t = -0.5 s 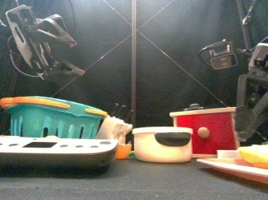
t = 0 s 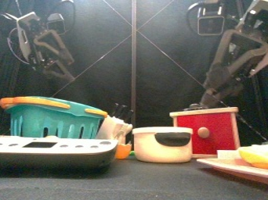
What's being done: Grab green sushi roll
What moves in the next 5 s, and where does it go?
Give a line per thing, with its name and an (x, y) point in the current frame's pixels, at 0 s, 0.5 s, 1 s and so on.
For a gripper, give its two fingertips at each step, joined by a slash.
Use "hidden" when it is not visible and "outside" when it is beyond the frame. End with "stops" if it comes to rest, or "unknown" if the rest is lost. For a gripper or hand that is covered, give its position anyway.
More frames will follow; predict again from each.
teal basket with orange handles: (54, 124) (53, 124) (51, 124) (50, 124) (53, 124) (51, 123) (46, 123) (44, 122) (46, 122) (55, 123) (54, 122)
left gripper: (74, 62)/(74, 80) (59, 80)/(55, 93) (44, 99)/(37, 106) (35, 115)/(24, 116) (47, 120)/(36, 120) (43, 128)/(34, 126) (32, 136)/(26, 133) (28, 138)/(24, 135) (30, 139)/(24, 135) (43, 139)/(37, 136) (38, 136)/(33, 134)
right gripper: (201, 104)/(208, 109) (181, 100)/(189, 105) (160, 95)/(170, 102) (143, 92)/(155, 101) (141, 98)/(154, 106) (140, 104)/(153, 111) (138, 110)/(152, 116) (138, 111)/(151, 117) (138, 112)/(152, 118) (138, 112)/(152, 118) (139, 116)/(152, 121)

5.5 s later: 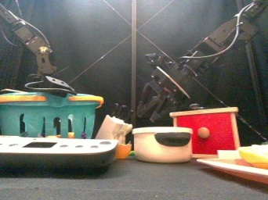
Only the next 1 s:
left gripper: (31, 144)/(28, 141) (32, 144)/(29, 142) (41, 136)/(38, 135)

